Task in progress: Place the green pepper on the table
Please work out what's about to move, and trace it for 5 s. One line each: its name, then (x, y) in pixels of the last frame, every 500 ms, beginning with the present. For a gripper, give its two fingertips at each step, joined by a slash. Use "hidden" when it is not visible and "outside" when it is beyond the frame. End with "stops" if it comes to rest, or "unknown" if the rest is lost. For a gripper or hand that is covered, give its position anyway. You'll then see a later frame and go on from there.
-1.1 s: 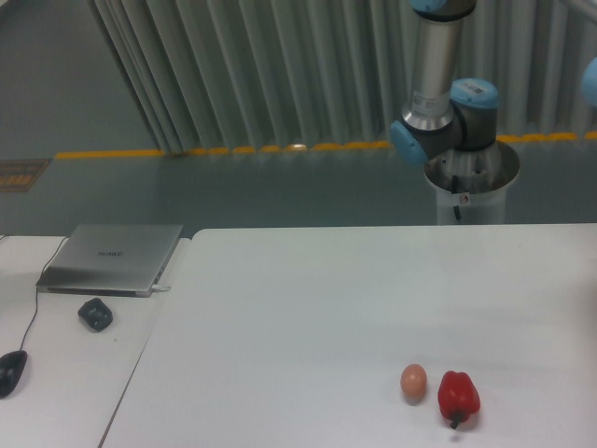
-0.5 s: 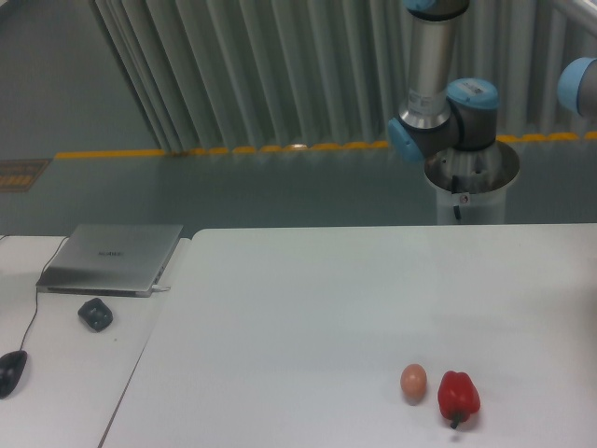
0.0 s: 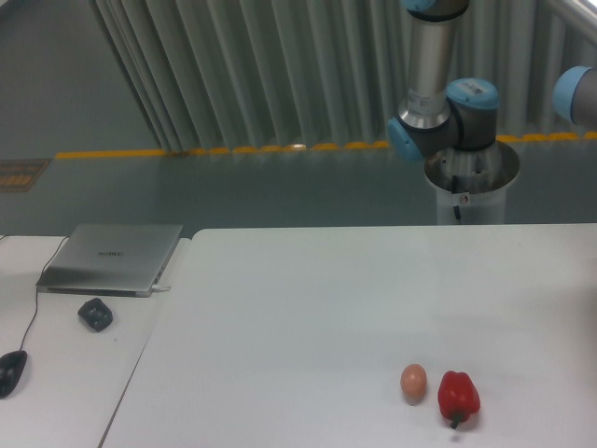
green bell pepper: hidden hidden hidden hidden hidden hidden hidden hidden hidden (557, 327) (534, 336)
gripper: outside outside outside outside outside outside outside outside outside (595, 327)/(580, 306) (533, 339)/(516, 319)

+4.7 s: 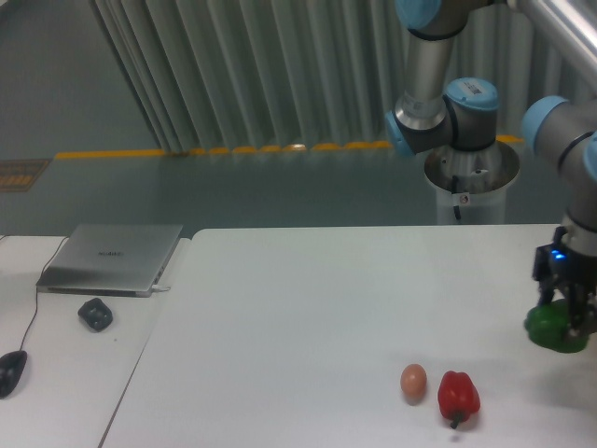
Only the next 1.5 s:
green bell pepper: (557, 327) (516, 343) (498, 353) (496, 356)
gripper: (566, 331)/(549, 311) (513, 355)/(496, 337) (506, 355)/(490, 337) (516, 363)/(484, 326)

